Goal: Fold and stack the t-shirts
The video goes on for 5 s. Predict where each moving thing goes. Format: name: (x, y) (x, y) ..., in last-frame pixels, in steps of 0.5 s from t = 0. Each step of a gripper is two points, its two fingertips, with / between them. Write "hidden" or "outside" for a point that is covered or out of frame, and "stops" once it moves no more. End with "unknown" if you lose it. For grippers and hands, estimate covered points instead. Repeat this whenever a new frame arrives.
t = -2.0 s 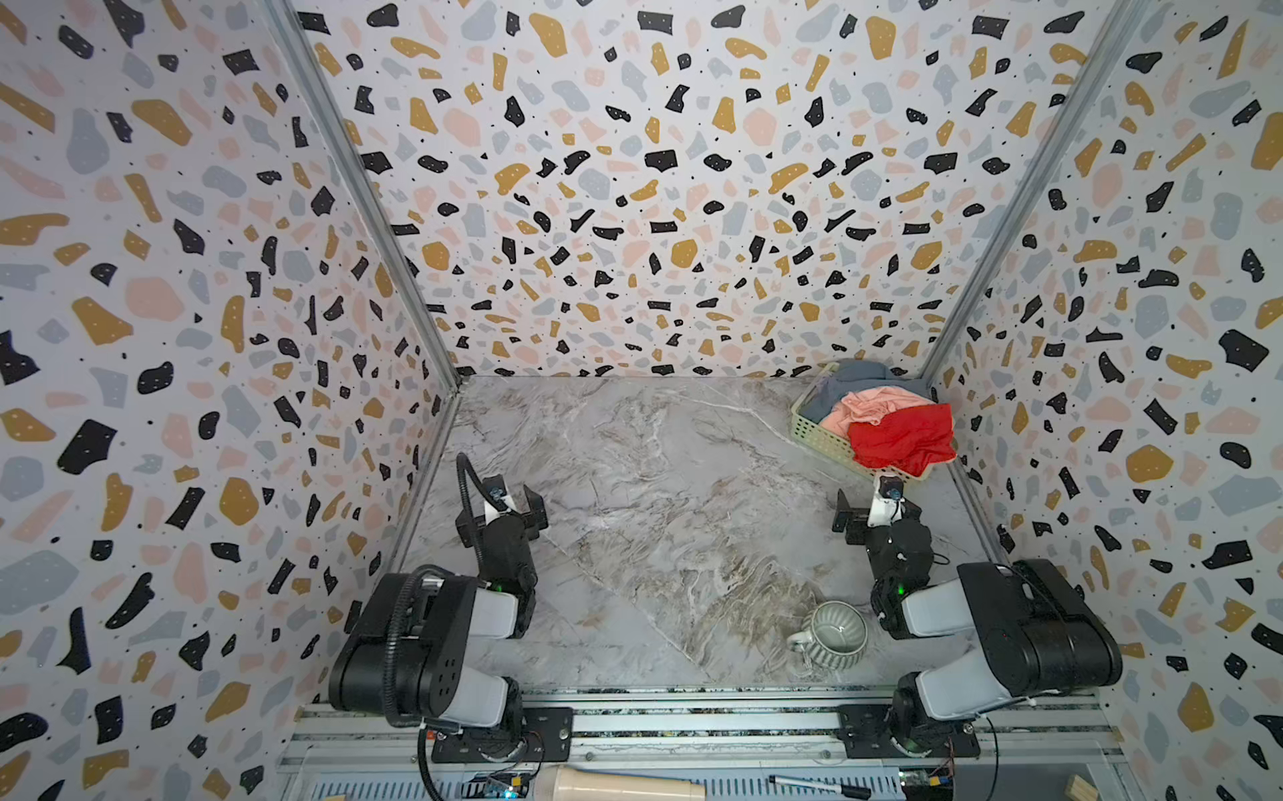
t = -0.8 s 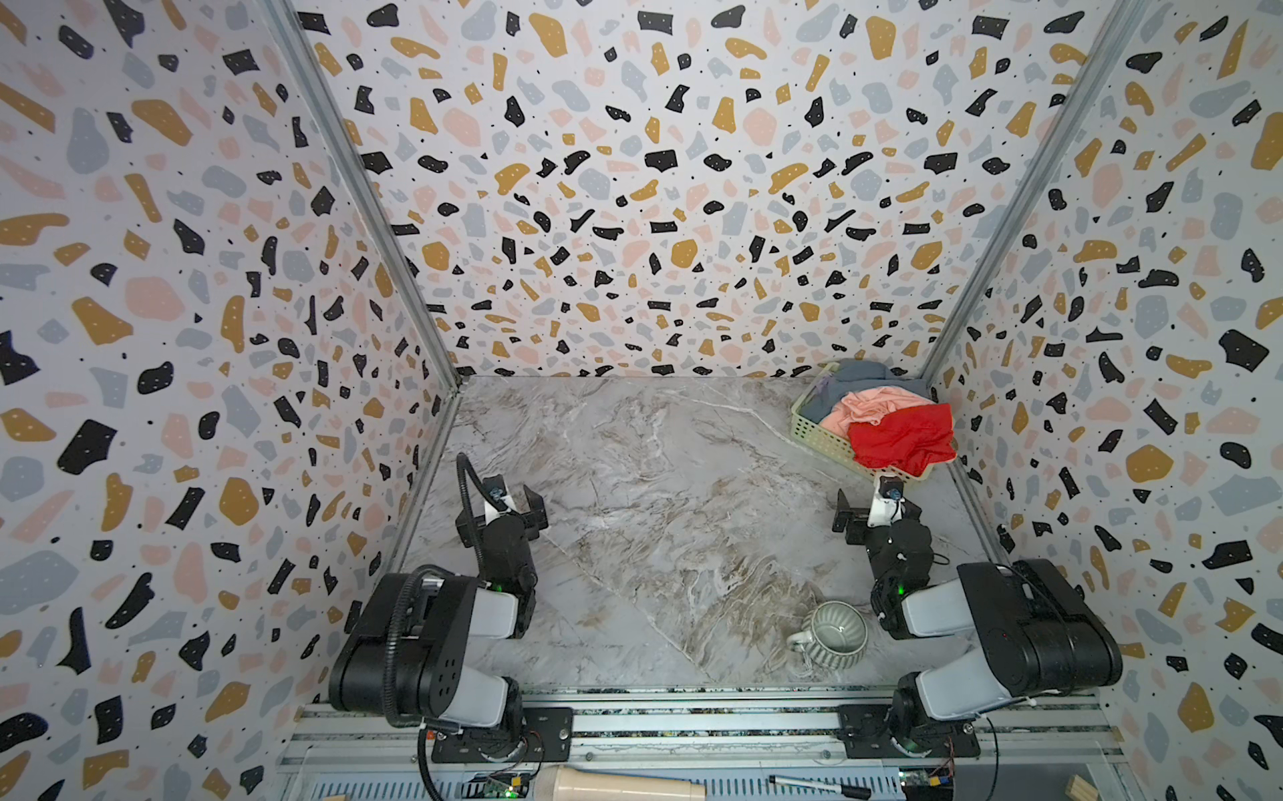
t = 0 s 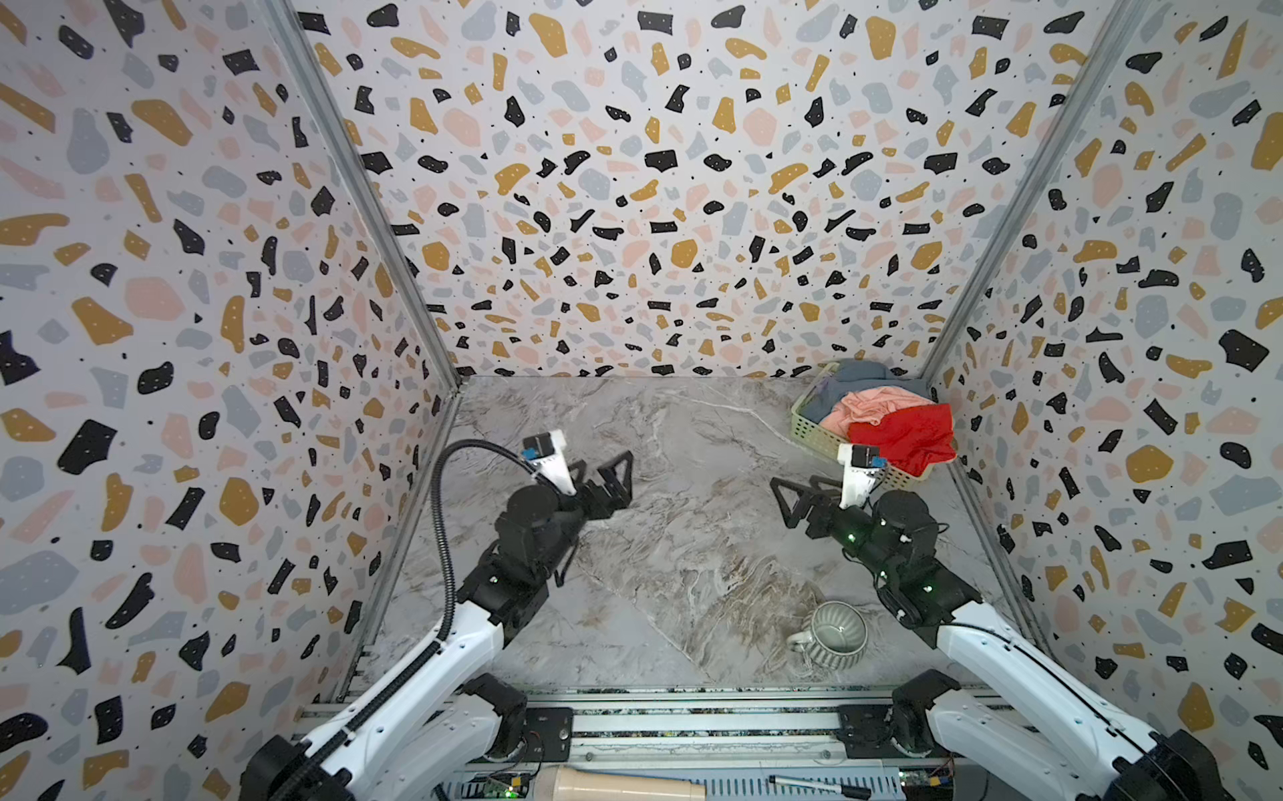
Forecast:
red t-shirt: (902, 437) (902, 437) (902, 437) (902, 437) (902, 437) (902, 437) (902, 435) (897, 418) (881, 368) (835, 388) (744, 410)
robot's left gripper: (582, 461)/(625, 452) (618, 472)/(659, 466) (656, 467)/(696, 472) (668, 468)/(706, 476) (669, 467)/(707, 475) (669, 467)/(708, 475) (671, 469)/(709, 476) (671, 468)/(709, 476) (673, 462)/(711, 470) (656, 429)/(699, 438) (667, 442)/(705, 458)
robot's right gripper: (776, 479)/(812, 478) (820, 450)/(856, 465) (860, 448)/(888, 462) (861, 463)/(879, 473) (859, 465)/(872, 475) (863, 455)/(872, 466) (864, 454)/(868, 459) (876, 436)/(876, 436) (952, 212)/(953, 212) (872, 209)/(872, 208) (757, 248)/(757, 247)

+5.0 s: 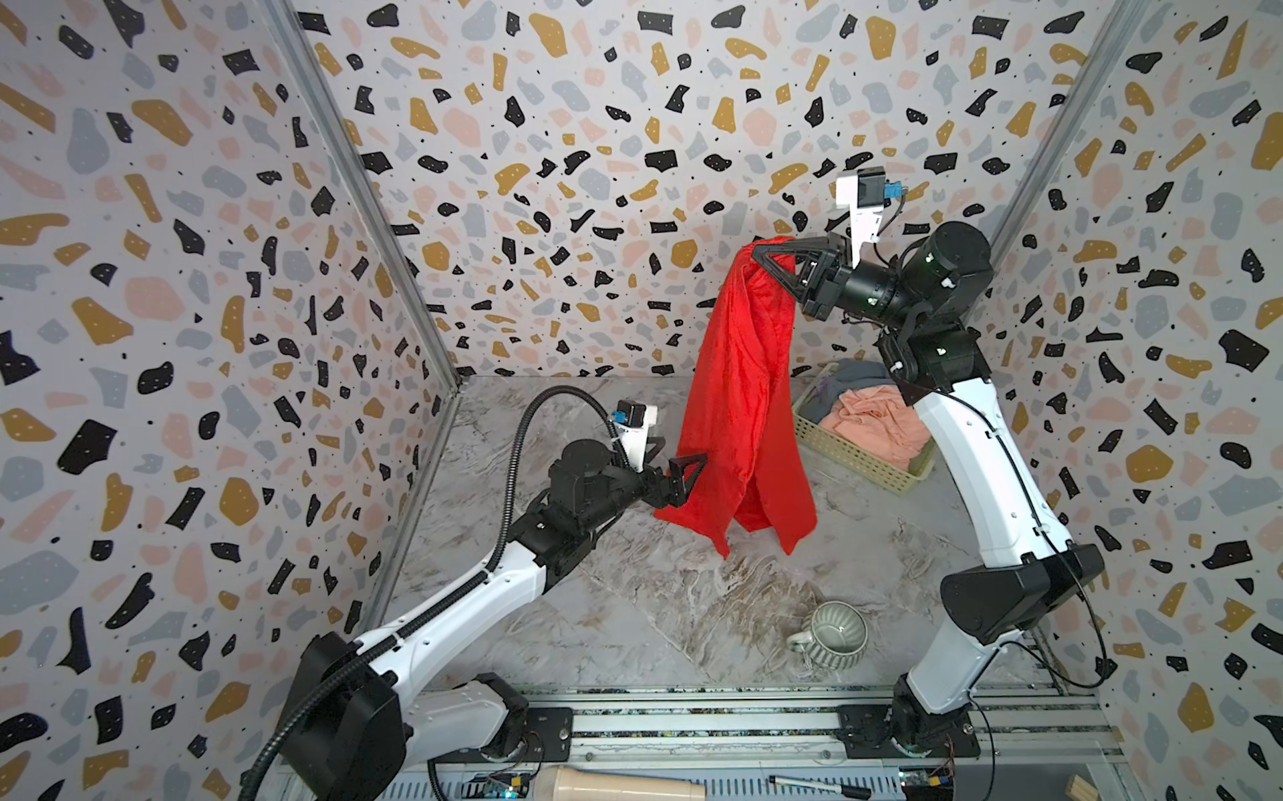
red t-shirt: (744, 411) (710, 388) (752, 396) (824, 382) (753, 462) (719, 516) (709, 526) (691, 517) (680, 501) stops
robot's left gripper: (667, 442)/(705, 458) (679, 462)/(719, 474) (688, 446)/(689, 446) (716, 417)/(716, 417) (652, 438)/(653, 439) (610, 479)/(611, 479) (605, 502)/(606, 501) (575, 511)/(576, 511) stops
robot's right gripper: (757, 248)/(757, 247) (749, 245)/(749, 245) (809, 255)/(809, 255) (919, 175)/(920, 175) (695, 273)/(695, 272) (730, 373)/(756, 372) (766, 481)/(793, 484) (729, 461)/(746, 462) (722, 448)/(749, 448) (737, 534)/(767, 535) (716, 600)/(750, 598)

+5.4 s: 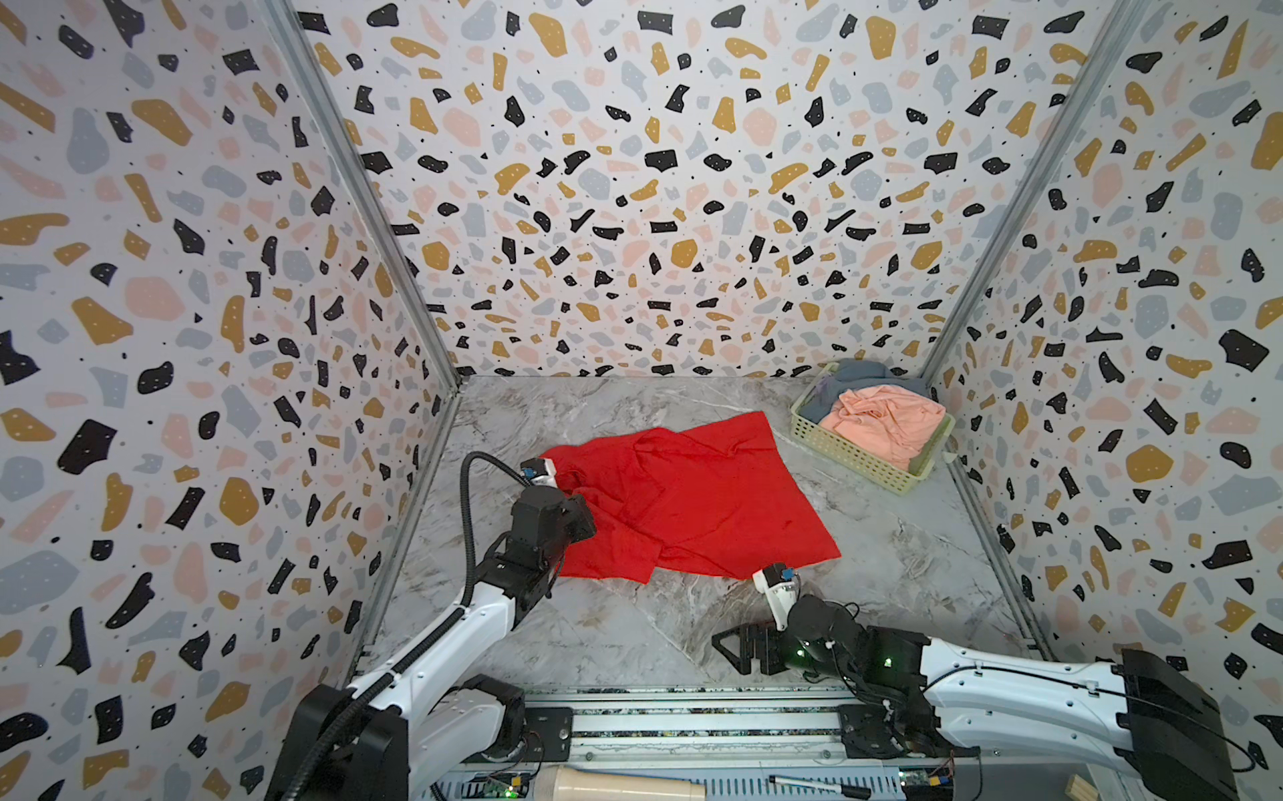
red t-shirt: (680, 501) (680, 501) (680, 501) (678, 500) (678, 498) (679, 490) (676, 489) (674, 489) (679, 483) stops
robot's left gripper: (580, 500)/(580, 500) (583, 499)/(584, 499) (582, 501)/(583, 500) (577, 511)/(577, 511) (567, 511)/(568, 511) (578, 441)/(591, 437) (540, 494)/(566, 484) (562, 536)/(581, 526) (573, 518)/(574, 517) (520, 443)/(521, 443) (508, 370)/(509, 369)
robot's right gripper: (715, 638)/(751, 631) (740, 630)/(780, 628) (810, 573)/(854, 592) (797, 547)/(838, 562) (811, 539)/(830, 545) (809, 521)/(812, 522) (809, 519)/(810, 520) (810, 523)/(811, 524) (814, 515)/(815, 515) (868, 414)/(869, 414) (840, 362)/(842, 363)

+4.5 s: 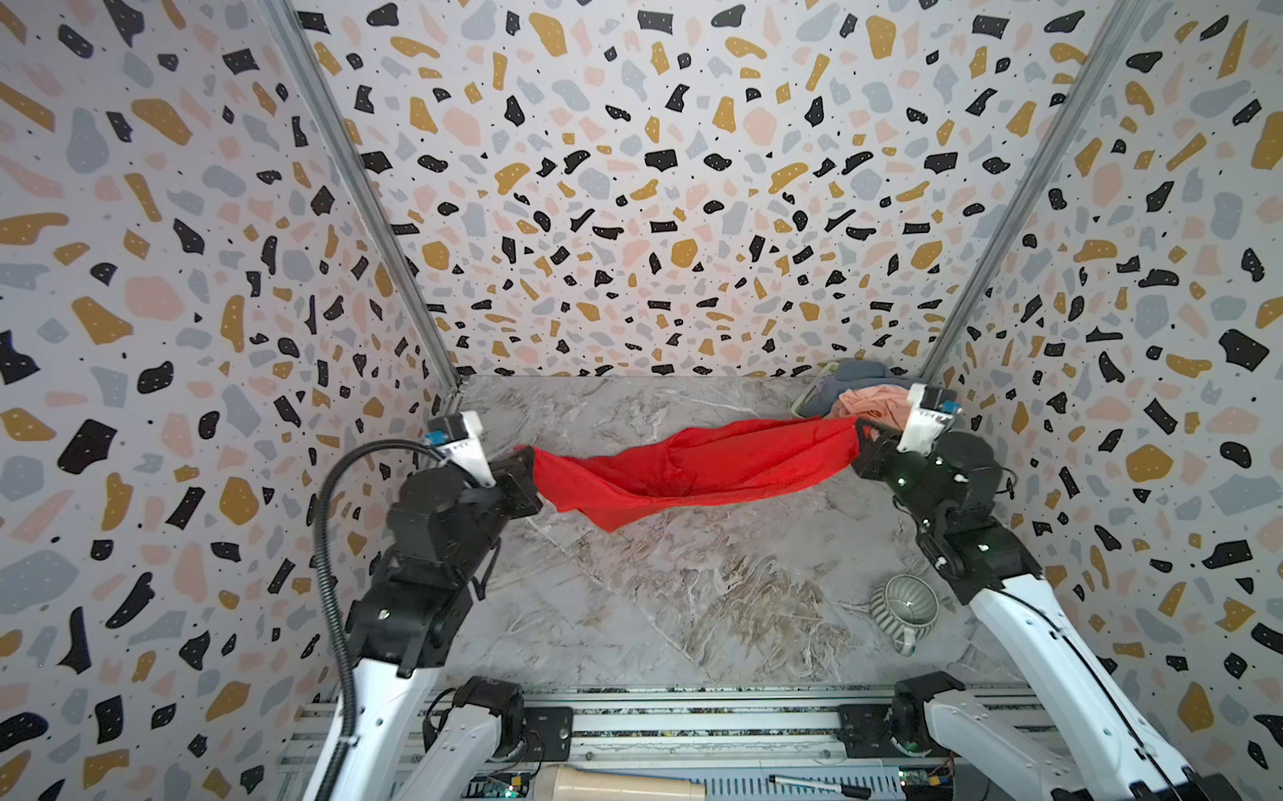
red t-shirt: (692, 469) (688, 477) (646, 418) (611, 406) (632, 488) (634, 494) (632, 502) (631, 503) (634, 496) (632, 484) (629, 479)
robot's left gripper: (529, 450)/(530, 450) (500, 371)/(501, 371) (473, 260)/(474, 260) (396, 398)/(397, 398) (503, 567)/(504, 567) (521, 577)/(521, 576) (507, 540)/(532, 527) (539, 540)/(562, 521) (550, 528)/(572, 510) (538, 478)/(562, 462) (493, 546)/(521, 526)
robot's right gripper: (859, 421)/(861, 422) (849, 361)/(851, 361) (813, 274)/(815, 274) (833, 373)/(834, 373) (794, 536)/(795, 537) (803, 538)/(805, 538) (810, 518)/(828, 522) (771, 491)/(789, 493) (750, 504)/(767, 506) (742, 461)/(758, 463) (785, 487)/(814, 492)

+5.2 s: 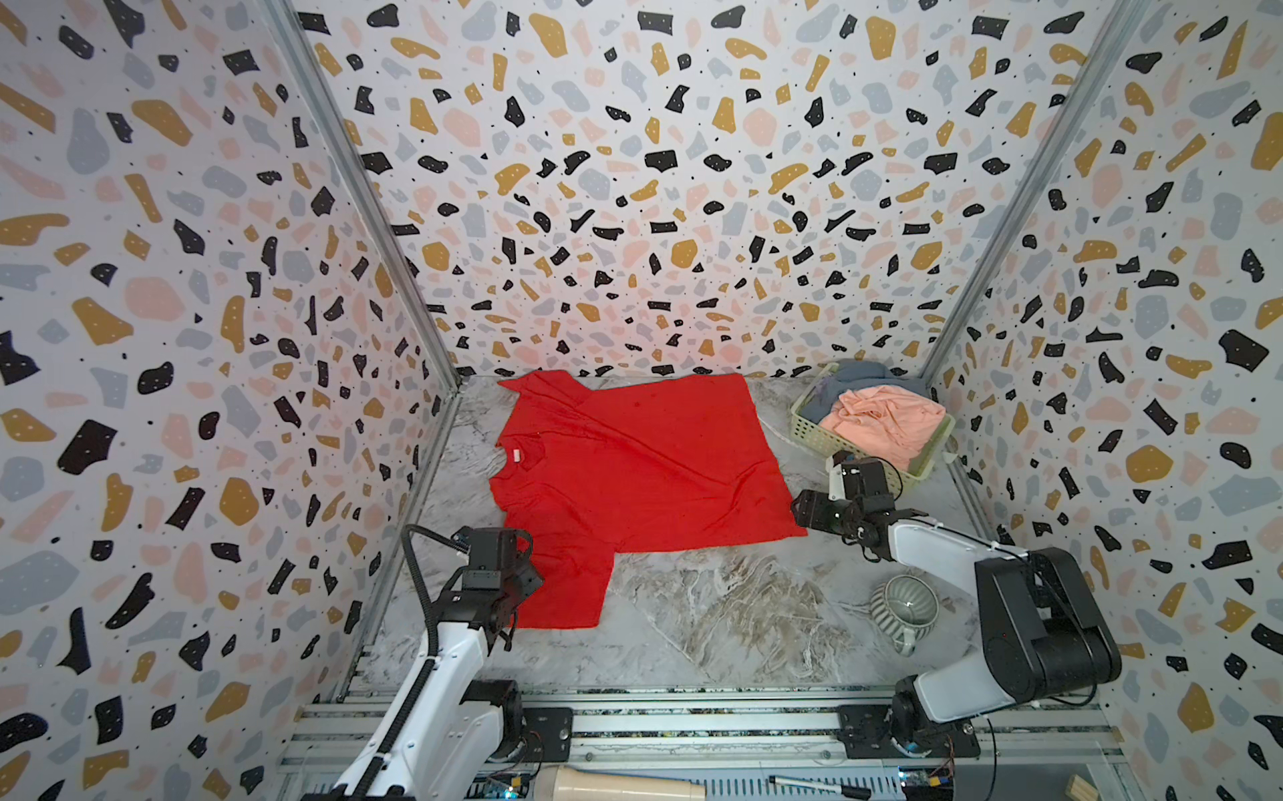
red t-shirt: (629, 479) (629, 479) (629, 479) (629, 479) (629, 479) (631, 491) (634, 509) (634, 511) (630, 535) stops
robot's left gripper: (503, 589)/(527, 568) (502, 628)/(524, 604) (506, 588)/(527, 565) (507, 573)/(530, 551) (541, 520)/(561, 502) (530, 561)/(551, 541) (528, 480)/(552, 462) (552, 454)/(572, 439) (535, 496)/(555, 479) (528, 416)/(552, 403) (542, 409)/(564, 400)
robot's right gripper: (792, 506)/(824, 513) (790, 509)/(823, 517) (776, 477)/(806, 484) (760, 463)/(789, 468) (726, 467)/(751, 471) (736, 510)/(761, 512) (728, 449)/(757, 448) (714, 445)/(740, 446) (718, 480)/(744, 481) (721, 423)/(754, 423) (733, 420)/(767, 420)

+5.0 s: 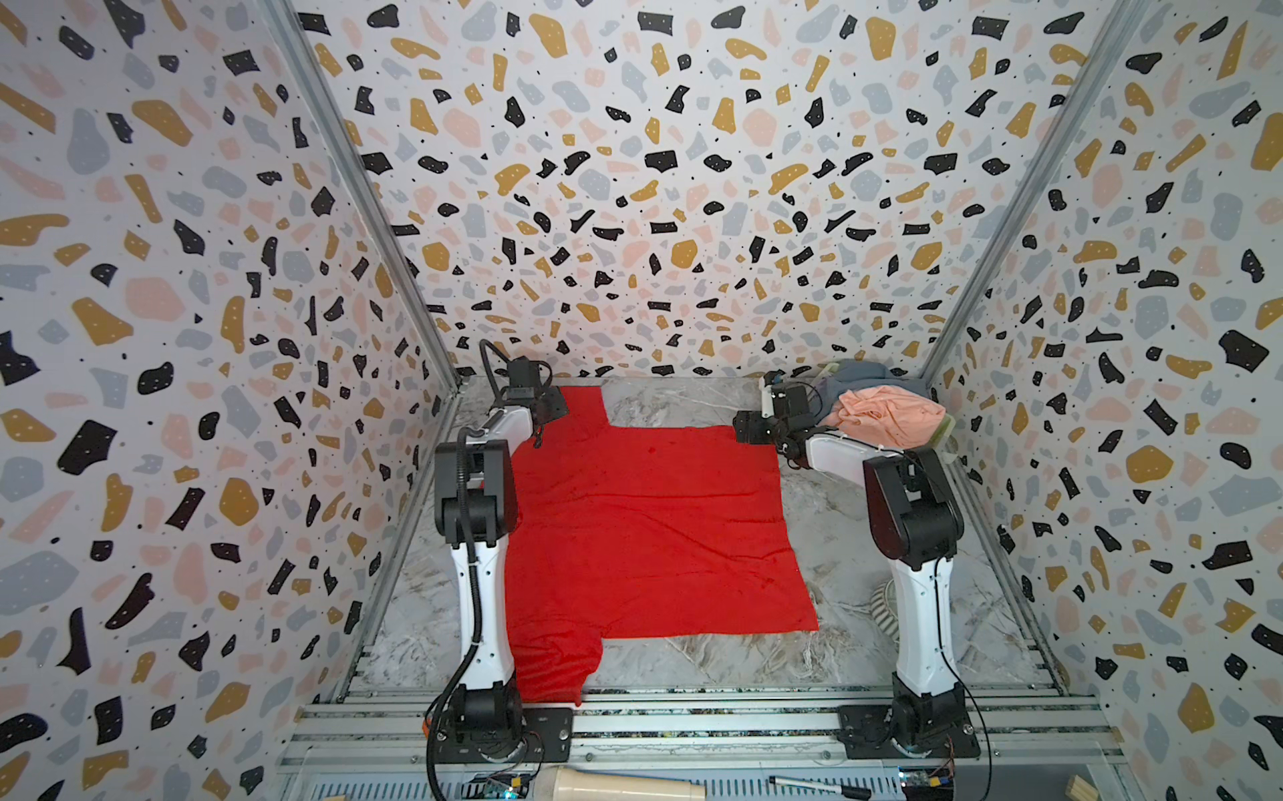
robot's left gripper: (542, 409)/(564, 400) (545, 402)/(565, 394) (544, 398)/(565, 390) (547, 393)/(560, 388) (559, 384)/(560, 384) (546, 367)/(547, 367) (523, 406)/(524, 405) (514, 459)/(515, 459) (508, 468)/(509, 467) (474, 504)/(501, 485) (532, 481)/(555, 469)
robot's right gripper: (733, 420)/(767, 420) (739, 418)/(774, 418) (747, 422)/(782, 424) (758, 427)/(770, 428) (759, 422)/(760, 423) (763, 407)/(764, 407) (772, 421)/(774, 421) (771, 453)/(772, 453) (770, 457)/(771, 456) (784, 450)/(807, 449) (745, 476)/(765, 475)

